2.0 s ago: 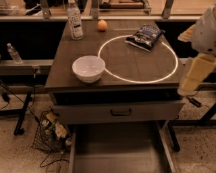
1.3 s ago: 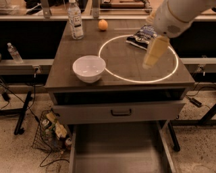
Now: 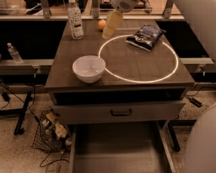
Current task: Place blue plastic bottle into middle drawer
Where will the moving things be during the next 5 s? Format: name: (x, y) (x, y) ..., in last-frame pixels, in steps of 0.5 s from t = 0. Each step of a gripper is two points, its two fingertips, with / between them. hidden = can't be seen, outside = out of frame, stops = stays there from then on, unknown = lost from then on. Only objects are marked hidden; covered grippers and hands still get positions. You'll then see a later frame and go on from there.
clear plastic bottle with white cap and label: (75, 20) (75, 20) (75, 20) (75, 20) (75, 20) (75, 20) (75, 20) (75, 18) (77, 10) (94, 4) (100, 2)
robot gripper with yellow fingers: (105, 37)/(108, 14) (94, 33)/(100, 13) (84, 29)/(91, 11) (75, 25)/(82, 9) (65, 24)/(74, 7) (61, 25)/(69, 9) (63, 22)/(69, 11) (66, 16)/(69, 11) (66, 7)/(70, 3) outside outside

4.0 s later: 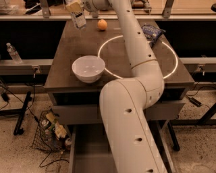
clear plastic bottle with white cap and label: (77, 10) (94, 4) (100, 2) (107, 1) (110, 1) (117, 4) (133, 15) (140, 22) (162, 41) (163, 81) (160, 102)
robot gripper with yellow fingers: (66, 7)/(70, 3) outside outside outside outside outside (125, 7)/(128, 0) (132, 17)/(135, 7) (156, 44)/(159, 29) (158, 85)/(160, 67) (155, 107)/(157, 87)

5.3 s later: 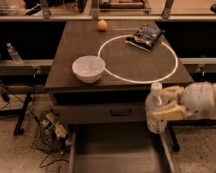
clear plastic bottle with white cap and label: (157, 109) (145, 131) (134, 146) (130, 145) (126, 145) (121, 144) (117, 144) (116, 144) (115, 144) (116, 144) (118, 145)
robot gripper with yellow fingers: (152, 115)/(154, 95) (140, 137)/(142, 118) (130, 150)/(132, 133) (127, 150)/(129, 133) (123, 149)/(124, 133) (118, 150)/(119, 134) (113, 150)/(114, 134) (112, 150)/(113, 134) (111, 151)/(112, 135) (111, 153)/(113, 134) (112, 159)/(116, 131)

